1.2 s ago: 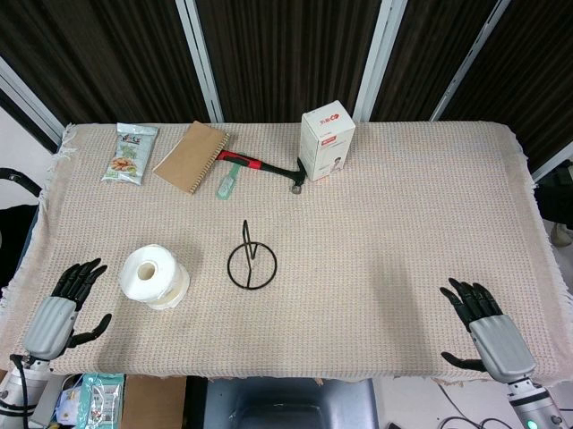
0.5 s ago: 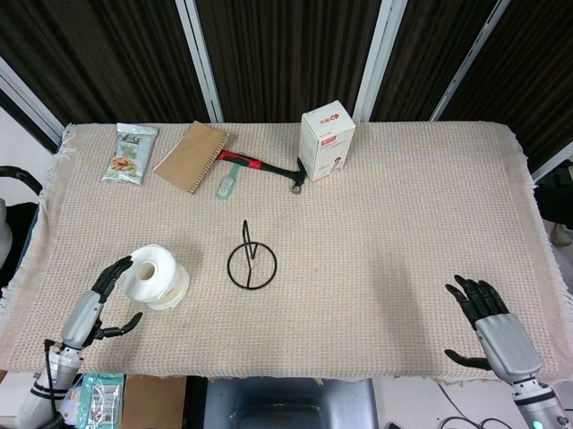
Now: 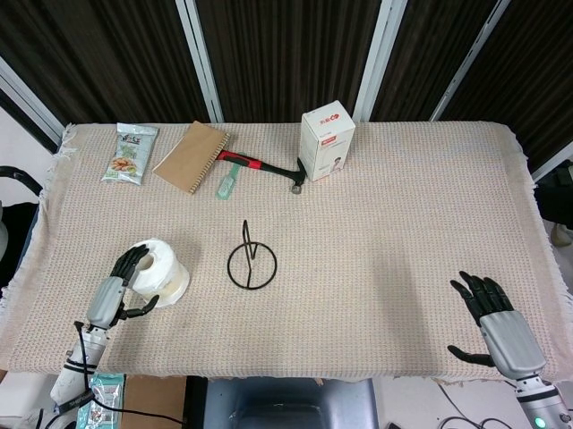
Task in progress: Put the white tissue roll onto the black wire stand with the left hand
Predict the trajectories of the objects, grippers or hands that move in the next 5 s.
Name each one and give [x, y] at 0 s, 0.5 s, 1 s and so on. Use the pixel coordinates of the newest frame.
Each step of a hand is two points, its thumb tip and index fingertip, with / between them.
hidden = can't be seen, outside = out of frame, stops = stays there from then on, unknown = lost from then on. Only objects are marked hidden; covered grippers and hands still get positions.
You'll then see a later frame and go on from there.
white tissue roll: [158, 273] [158, 267] [139, 250] [157, 222] [187, 196] [229, 207] [237, 212] [244, 224] [241, 226] [249, 247] [252, 260]
left robot hand: [158, 297]/[148, 250] [159, 281]/[149, 243] [141, 265]/[126, 236] [158, 245]/[140, 214] [187, 227]/[166, 189] [231, 237]/[219, 201] [238, 240]/[229, 205] [245, 250]/[241, 214] [240, 252]/[233, 202] [219, 261]/[212, 205] [141, 302]/[136, 251]
right robot hand: [449, 348]/[451, 282] [449, 347]/[452, 281] [449, 349]/[451, 283] [451, 349]/[454, 282] [453, 347]/[457, 280] [458, 343]/[466, 275] [461, 342]/[468, 275] [461, 342]/[469, 274] [460, 344]/[468, 276] [460, 345]/[468, 278] [454, 348]/[459, 282]

